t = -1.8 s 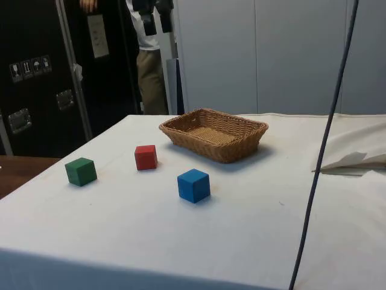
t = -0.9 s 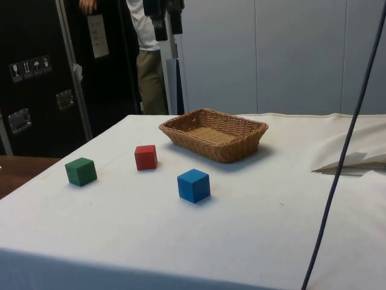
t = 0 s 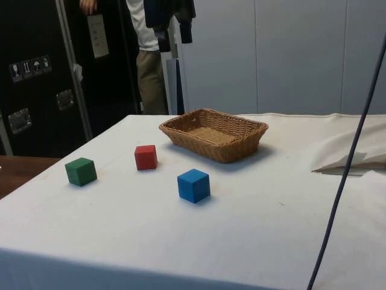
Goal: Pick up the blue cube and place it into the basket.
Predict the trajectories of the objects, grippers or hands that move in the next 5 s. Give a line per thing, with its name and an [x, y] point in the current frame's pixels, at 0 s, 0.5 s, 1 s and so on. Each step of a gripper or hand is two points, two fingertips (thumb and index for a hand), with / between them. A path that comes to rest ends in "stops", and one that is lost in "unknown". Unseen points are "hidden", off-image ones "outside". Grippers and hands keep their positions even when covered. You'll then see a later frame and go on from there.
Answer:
robot gripper: [165, 51]/[187, 42] [163, 66]/[189, 56] [161, 83]/[190, 72] [164, 98]/[194, 87] [166, 120]/[197, 107] [169, 144]/[200, 129] [170, 163]/[202, 145] [173, 171]/[204, 154] [174, 179]/[205, 163] [176, 187]/[206, 170] [177, 191]/[207, 174]

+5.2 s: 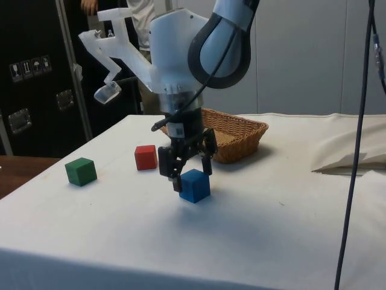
blue cube: [194, 185] [194, 185] [193, 170] [192, 152] [192, 129] [192, 116] [194, 112] [196, 108] [199, 106] [204, 107] [208, 108]
robot gripper: [178, 192]/[208, 175] [186, 192]/[203, 180] [185, 177]/[202, 164] [184, 159]/[201, 145] [183, 135]/[200, 121] [183, 121]/[199, 108] [187, 117]/[201, 105] [190, 113]/[203, 101] [194, 110]/[205, 100] [199, 111]/[209, 101] [203, 112]/[213, 102]
human hand: [97, 10]/[92, 15] [97, 10]/[92, 15] [98, 10]/[93, 15] outside outside [90, 3]/[86, 6] stops

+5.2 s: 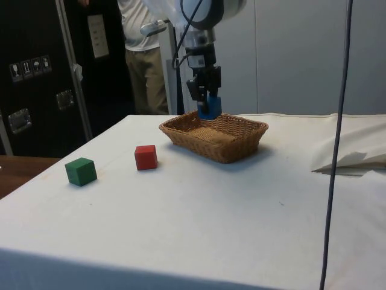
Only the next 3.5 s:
blue cube: [209, 108] [212, 110] [210, 116] [207, 122] [210, 129] stops
robot gripper: [205, 112]/[214, 103] [207, 115]/[217, 106] [204, 121]/[215, 112] [201, 127]/[213, 118] [198, 127]/[215, 118] [196, 123]/[215, 113] [193, 110]/[213, 100] [190, 94]/[209, 84]

